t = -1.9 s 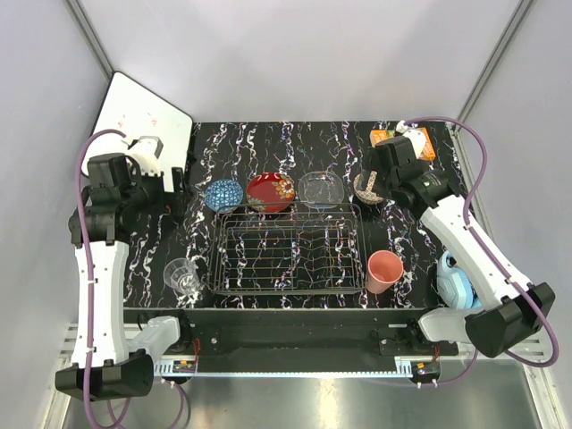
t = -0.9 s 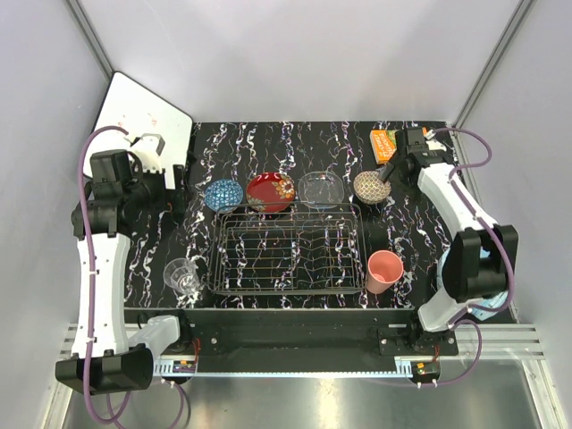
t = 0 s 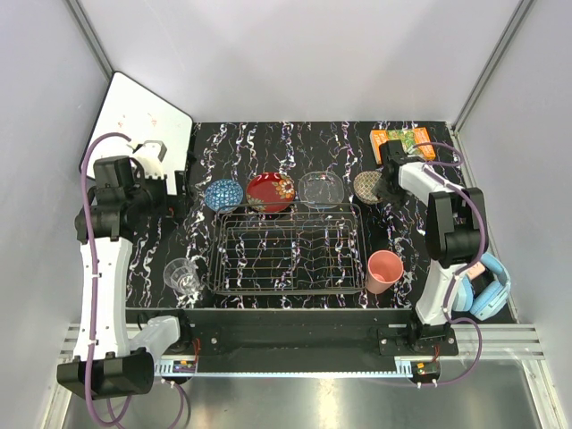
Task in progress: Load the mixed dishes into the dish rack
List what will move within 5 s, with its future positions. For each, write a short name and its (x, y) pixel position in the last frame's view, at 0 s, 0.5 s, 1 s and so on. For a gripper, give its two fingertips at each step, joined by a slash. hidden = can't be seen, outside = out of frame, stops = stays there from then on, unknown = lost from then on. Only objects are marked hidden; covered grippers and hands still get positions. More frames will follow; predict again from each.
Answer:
brown patterned bowl: (372, 187) (375, 187) (379, 185) hidden hidden (348, 214) (340, 224) (335, 234) stops
right gripper: (375, 191)/(389, 201) (381, 190)/(387, 196) (386, 190)/(392, 196) (376, 217)/(382, 221) (345, 226)/(350, 229) (336, 225)/(341, 228) (326, 237)/(331, 240) (316, 239)/(321, 251) (277, 172)/(292, 182) (246, 180)/(263, 186) (237, 187)/(254, 191)

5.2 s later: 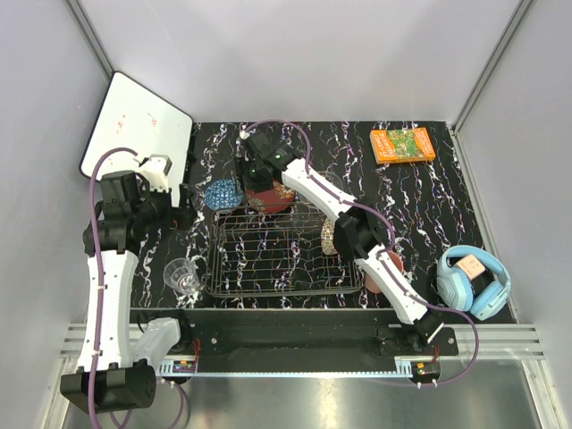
blue patterned bowl: (223, 196) (223, 196) (223, 198) (222, 201) (234, 189) (274, 169) (312, 205) (316, 229) (319, 238) stops
left gripper: (184, 230)/(161, 230) (185, 229)/(161, 229) (185, 229)/(162, 229) (185, 229)/(162, 229) (185, 229)/(162, 229) (185, 229)/(162, 229) (187, 229)/(164, 228) (198, 224)/(176, 221) (232, 212)/(214, 204) (237, 215)/(220, 208) (239, 221)/(224, 213)
right gripper: (238, 189)/(254, 191) (237, 195)/(252, 196) (238, 199)/(248, 199) (239, 200)/(245, 199) (250, 189)/(255, 187) (284, 174)/(291, 172) (320, 210)/(326, 208) (331, 233)/(337, 230) (335, 238)/(341, 235) stops

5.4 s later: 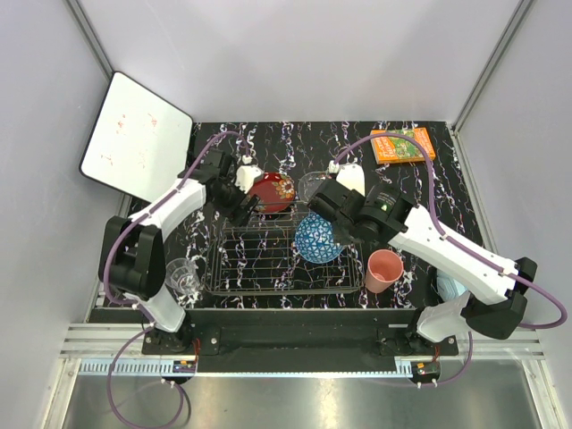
brown patterned bowl: (336, 234) hidden hidden hidden (322, 194) (320, 193) hidden (319, 192) stops
blue patterned bowl: (319, 239) (325, 229) (334, 215) (335, 216) (330, 228) hidden (332, 228) (332, 230) hidden hidden hidden
clear glass plate: (321, 190) (318, 184) (315, 175) stops
wire dish rack: (284, 249) (282, 241) (280, 230) stops
left gripper: (241, 225)/(228, 217) (233, 217)/(227, 214) (226, 215)/(219, 212) (221, 214)/(215, 212) (218, 217)/(212, 214) stops
right gripper: (337, 240)/(343, 238) (336, 232)/(342, 229) (335, 218)/(340, 215) (331, 219)/(337, 216) (322, 236)/(328, 233) (317, 242)/(323, 238) (325, 230)/(334, 223) (326, 239)/(337, 231) (324, 244)/(334, 235) (323, 246)/(334, 237) (317, 250)/(326, 240)

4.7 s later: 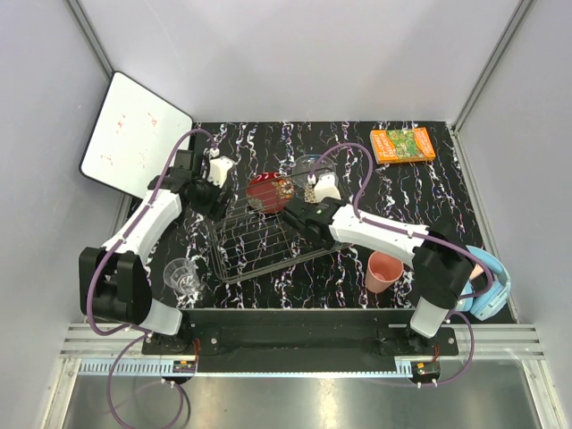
blue patterned bowl: hidden (330, 224) (328, 226) (327, 227) hidden (330, 231) (328, 231) (322, 233) (317, 235) hidden hidden
left gripper: (218, 221)/(212, 217) (218, 221)/(212, 217) (219, 222)/(212, 218) (221, 222)/(210, 217) (216, 232)/(197, 225) (209, 246)/(192, 239) (214, 244)/(203, 239) (217, 239)/(211, 235) stops
right gripper: (323, 247)/(333, 238) (310, 253)/(319, 242) (301, 261)/(307, 247) (299, 261)/(306, 247) (318, 245)/(330, 234) (333, 239)/(346, 230) (330, 244)/(344, 237) (327, 247)/(340, 241) (328, 247)/(340, 240) (318, 253)/(331, 242) (304, 255)/(315, 244)

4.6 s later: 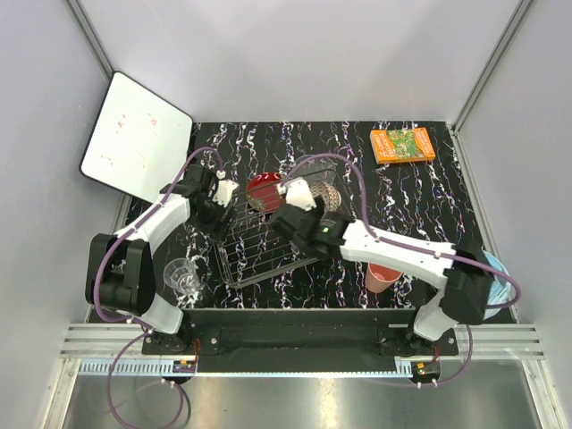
brown patterned bowl: (325, 198) (325, 198) (325, 198) (325, 198) (326, 197) hidden hidden hidden (342, 220) (337, 219) (335, 218)
blue patterned bowl: hidden hidden hidden hidden hidden (341, 232) (342, 233) (346, 244) (350, 257) (341, 256) (338, 255)
wire dish rack: (283, 231) (284, 231) (284, 231) (285, 231) (286, 231) (287, 231) (288, 231) (294, 239) (299, 245) (288, 239) (285, 237)
pink plastic cup: (383, 271) (383, 271) (383, 271) (383, 271) (383, 271) (383, 271) (383, 271) (387, 275) (395, 290) (404, 297) (407, 295)
left gripper: (220, 240)/(214, 236) (220, 240)/(214, 237) (220, 240)/(214, 237) (220, 241)/(214, 237) (221, 241)/(215, 238) (223, 241)/(217, 238) (223, 241)/(217, 238) (226, 240)/(220, 236) (230, 236)/(224, 232) (223, 215)/(217, 213) (228, 211)/(212, 207)
right gripper: (312, 255)/(324, 243) (303, 255)/(314, 244) (299, 256)/(309, 244) (306, 253)/(316, 242) (317, 247)/(327, 237) (326, 241)/(337, 231) (329, 240)/(339, 230) (340, 213)/(353, 206) (349, 192)/(363, 187) (352, 197)/(367, 192) (349, 179)/(365, 180)

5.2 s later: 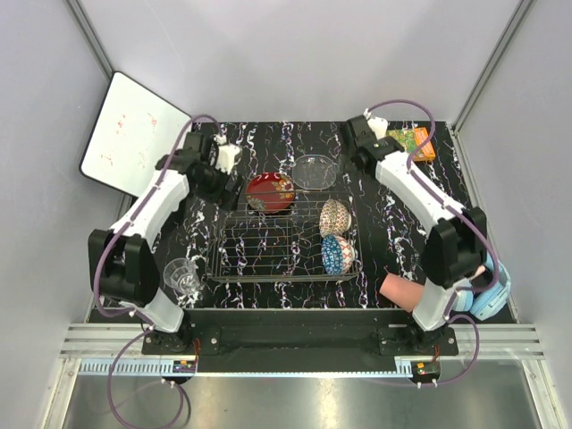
clear glass plate: (314, 173) (314, 173) (313, 172) (311, 171) (313, 169) (311, 162) (306, 148) (308, 163) hidden hidden hidden
left gripper: (231, 211)/(211, 206) (206, 214)/(185, 210) (205, 227)/(184, 223) (202, 234)/(182, 230) (201, 238)/(181, 234) stops
right gripper: (348, 170)/(364, 174) (334, 170)/(350, 183) (325, 175)/(338, 185) (329, 174)/(335, 179) (332, 172)/(336, 176) (332, 165)/(336, 168) (329, 150)/(332, 153) (328, 166)/(332, 170) (325, 207)/(330, 210) (321, 231)/(326, 232) (318, 239)/(323, 240)

